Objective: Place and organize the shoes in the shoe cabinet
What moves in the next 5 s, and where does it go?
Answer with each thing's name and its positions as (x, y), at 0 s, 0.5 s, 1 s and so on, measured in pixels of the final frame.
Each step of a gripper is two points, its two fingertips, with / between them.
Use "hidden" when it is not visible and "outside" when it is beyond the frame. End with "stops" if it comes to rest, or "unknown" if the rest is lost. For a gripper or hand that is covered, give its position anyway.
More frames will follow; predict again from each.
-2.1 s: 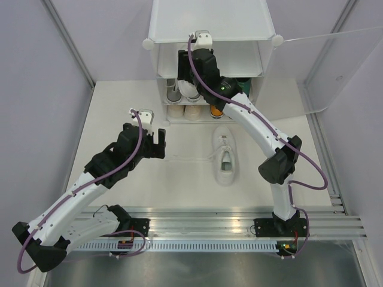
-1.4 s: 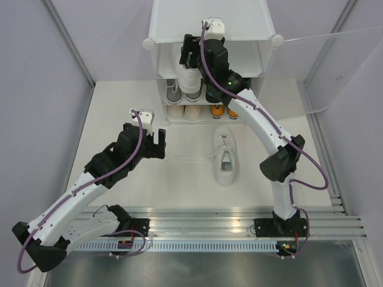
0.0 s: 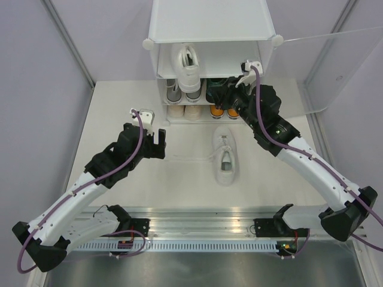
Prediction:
white sneaker: (187, 65) (185, 61) (182, 57) (180, 53) (180, 53) (180, 53) (177, 51) (175, 50) (175, 52) stops
robot's right gripper: (209, 87)/(213, 86) (187, 93)/(190, 92) (183, 82)/(186, 81) (181, 81)/(184, 81) (183, 80)/(188, 78) (188, 74)/(192, 72) (182, 73)/(187, 71) (180, 72)/(185, 71) (179, 73)/(184, 71) (194, 87)/(203, 84) (222, 131)/(235, 128)

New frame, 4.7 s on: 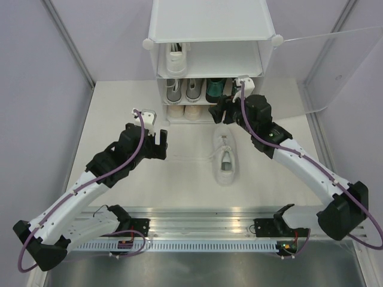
robot's left gripper: (145, 140)/(166, 144) (145, 140)/(167, 145) (140, 139)/(162, 143) stops
robot's right gripper: (209, 108)/(222, 105) (229, 141)/(241, 139) (203, 160)/(214, 153) (189, 166)/(199, 154) (185, 165)/(194, 153) (185, 165)/(193, 153) (186, 161)/(190, 155) (187, 160)/(188, 159) (193, 160)/(193, 160) (204, 141)/(204, 141) (223, 134)/(223, 134)

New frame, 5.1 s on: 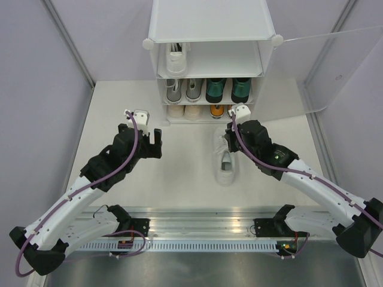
robot's right gripper: (225, 135)/(225, 135) (241, 133)/(241, 133) (252, 133)/(252, 133) (234, 147)/(234, 147) (226, 153)/(226, 153) (223, 163)/(223, 163) (221, 162)/(227, 161) (225, 153)/(233, 152) (241, 156)/(247, 156) (238, 159)/(244, 159) (238, 156)/(238, 156)

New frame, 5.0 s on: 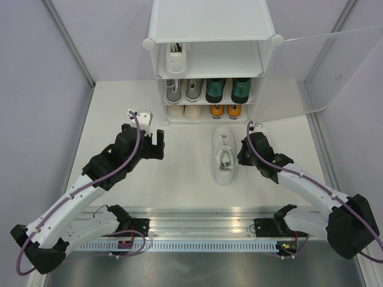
robot's right gripper: (238, 156)/(238, 156) (225, 153)/(225, 153) (225, 163)/(225, 163) (222, 161)/(230, 160) (226, 154)/(233, 153) (215, 156)/(222, 154) (217, 159)/(220, 158) (221, 156)/(221, 156) (225, 164)/(225, 164) (221, 160)/(228, 158) (218, 159)/(236, 157)

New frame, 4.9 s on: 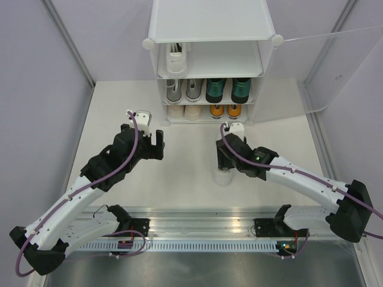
white sneaker: (226, 156) (226, 156) (226, 156) (225, 155) (224, 154) (223, 153) (223, 141) (223, 120) (221, 94) (217, 79) (214, 75)
robot's right gripper: (220, 159)/(234, 157) (216, 162)/(236, 162) (216, 163)/(234, 166) (216, 164)/(233, 164) (214, 166)/(232, 161) (215, 164)/(231, 161) (216, 164)/(232, 161) (221, 146)/(238, 142) (218, 109)/(237, 106) (210, 81)/(229, 79) (208, 75)/(226, 74)

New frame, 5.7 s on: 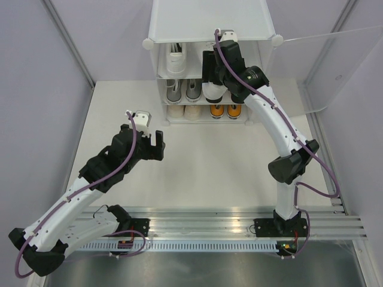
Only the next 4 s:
white sneaker: (209, 69) (209, 68) (208, 67) (208, 67) (208, 67) (208, 66) (205, 63) (201, 59) (199, 55)
robot's right gripper: (205, 73)/(223, 73) (200, 61)/(222, 61) (198, 49)/(221, 50) (204, 51)/(227, 51) (225, 81)/(233, 80) (216, 89)/(219, 89) (208, 83)/(211, 82) (204, 80)/(207, 79) (201, 76)/(204, 76)

